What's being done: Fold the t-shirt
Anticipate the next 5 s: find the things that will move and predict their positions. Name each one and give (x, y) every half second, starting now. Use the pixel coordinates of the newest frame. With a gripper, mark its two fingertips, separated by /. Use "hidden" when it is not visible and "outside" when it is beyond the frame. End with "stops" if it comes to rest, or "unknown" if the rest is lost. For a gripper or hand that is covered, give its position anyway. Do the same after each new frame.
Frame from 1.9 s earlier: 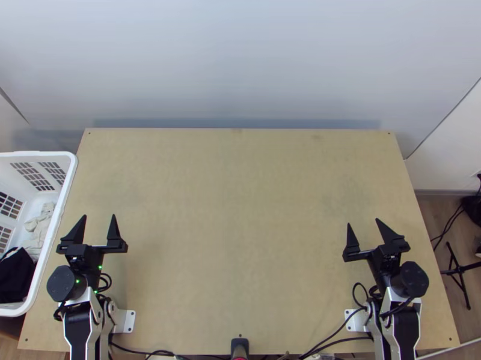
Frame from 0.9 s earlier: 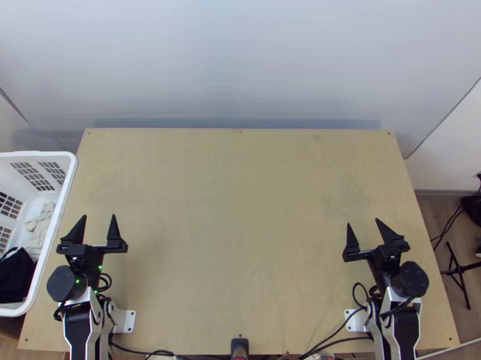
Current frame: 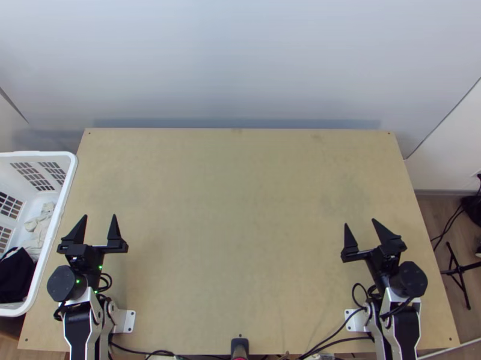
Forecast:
robot's left gripper: (95, 217)/(123, 218) (93, 217)/(122, 218) (84, 214)/(114, 214) (81, 208)/(112, 207) (63, 168)/(96, 166) (84, 131)/(114, 131) (106, 128)/(132, 128) (69, 136)/(97, 133) (19, 173)/(47, 165) (14, 196)/(40, 186) (16, 207)/(38, 196)
robot's right gripper: (345, 223)/(374, 219) (351, 220)/(380, 219) (369, 216)/(399, 221) (366, 196)/(398, 198) (361, 148)/(393, 151) (345, 116)/(377, 118) (316, 105)/(347, 102) (263, 122)/(292, 114) (232, 142)/(260, 128) (222, 160)/(250, 144) (221, 172)/(248, 155)

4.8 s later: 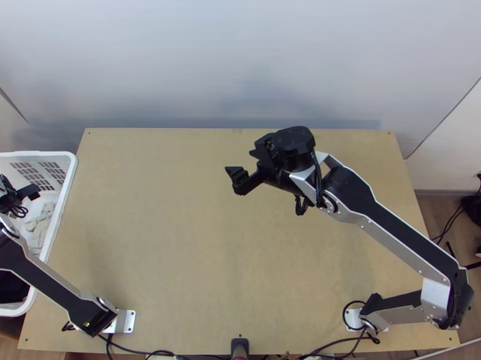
cream t-shirt: (38, 229) (38, 229) (38, 229) (38, 230) (38, 231) (31, 222) (21, 211) (15, 199) (24, 186) (25, 159) (29, 161)
robot's left gripper: (14, 204)/(37, 194) (21, 208)/(42, 198) (35, 217)/(54, 207) (36, 213)/(54, 203) (45, 214)/(45, 214) (24, 200)/(24, 200) outside outside outside outside outside
robot's right gripper: (222, 167)/(249, 150) (219, 180)/(245, 163) (219, 189)/(244, 170) (220, 192)/(245, 172) (223, 192)/(248, 172) (221, 189)/(245, 169) (221, 184)/(246, 163) (228, 174)/(255, 154) (249, 161)/(278, 142) (268, 159)/(298, 143) (287, 157)/(319, 143)

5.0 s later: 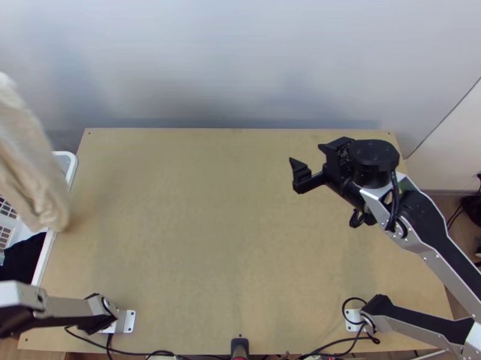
cream t-shirt: (29, 161) (94, 155) (142, 183) (192, 198) (227, 200) (266, 208) (240, 221) (233, 221) stops
robot's left gripper: outside (39, 67)/(39, 67) (137, 119)/(137, 119) (227, 160)/(227, 160) (290, 168)/(290, 168) (329, 176)/(329, 176) (275, 180)/(275, 180) (235, 171)/(236, 172) (198, 157)/(217, 165) (171, 159)/(193, 165) (176, 203)/(197, 212)
robot's right gripper: (287, 157)/(319, 143) (304, 154)/(337, 143) (319, 154)/(352, 146) (344, 163)/(379, 159) (368, 178)/(401, 182) (371, 185)/(403, 191) (367, 188)/(398, 193) (360, 194)/(390, 199) (335, 209)/(361, 211) (308, 225)/(331, 223) (290, 237)/(311, 231)

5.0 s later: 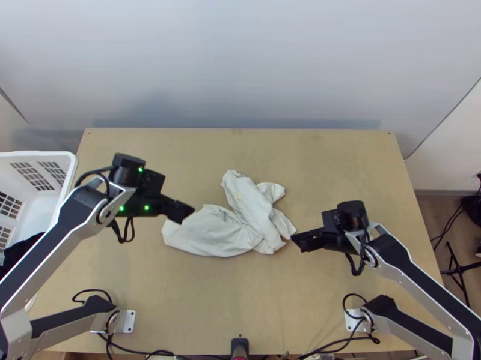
cream t-shirt: (232, 218) (232, 218) (232, 218) (240, 219) (280, 189) (300, 168) (297, 169) (300, 171) (308, 170) (306, 171) (297, 174)
robot's left gripper: (176, 203)/(197, 212) (172, 220)/(193, 231) (163, 221)/(184, 232) (158, 223)/(178, 235) (163, 229)/(182, 244) (186, 198)/(205, 214) (239, 208)/(257, 230) (275, 199)/(296, 219) (291, 211)/(304, 226) (276, 197)/(276, 197) (201, 155)/(203, 155)
robot's right gripper: (290, 237)/(311, 231) (281, 232)/(300, 227) (286, 228)/(287, 228) (300, 201)/(300, 201) (317, 113)/(317, 113) (321, 97)/(321, 97) (323, 99)/(323, 99) (334, 98)/(334, 98) (347, 98)/(347, 98) (347, 100)/(347, 100) (339, 100)/(339, 100)

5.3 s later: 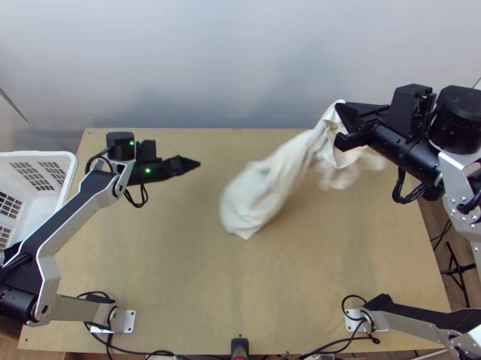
cream t-shirt: (292, 175) (292, 191) (298, 192) (298, 191) (301, 188) (303, 186) (301, 187) (283, 185) (271, 184) stops
robot's left gripper: (192, 170)/(204, 166) (204, 192)/(217, 193) (236, 230)/(252, 246) (268, 231)/(281, 255) (286, 235)/(298, 259) (285, 231)/(289, 237) (271, 233)/(271, 233) (218, 182)/(218, 182) (185, 182)/(192, 168) (191, 186)/(200, 175) (230, 225)/(246, 227)
robot's right gripper: (334, 100)/(334, 100) (317, 134)/(317, 134) (319, 137)/(319, 137) (323, 134)/(323, 134) (325, 130)/(326, 129) (327, 126)/(327, 126) (328, 125)/(328, 125) (326, 125)/(326, 125) (321, 123)/(321, 123) (321, 120)/(322, 120) (323, 119)/(323, 119)

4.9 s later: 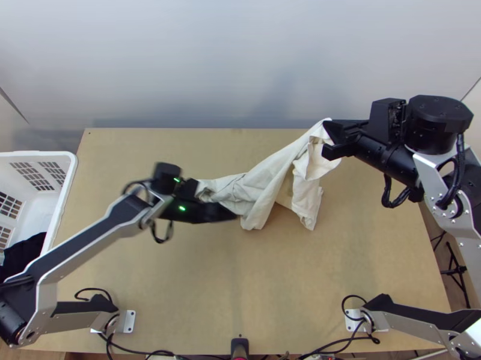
robot's left gripper: (224, 222)/(239, 221) (245, 224)/(265, 232) (253, 219)/(274, 230) (260, 222)/(261, 223) (245, 210)/(245, 210) (198, 172)/(198, 172) (197, 202)/(204, 199) (201, 229)/(212, 236) (180, 222)/(196, 242) (191, 239)/(202, 264) (205, 241)/(211, 265)
robot's right gripper: (322, 119)/(322, 119) (328, 118)/(328, 118) (329, 117)/(329, 117) (328, 116)/(329, 116) (331, 113)/(332, 113) (335, 111)/(335, 111) (332, 115)/(333, 115) (335, 120)/(335, 120) (335, 121)/(335, 121) (335, 121)/(336, 121) (340, 121)/(341, 121)

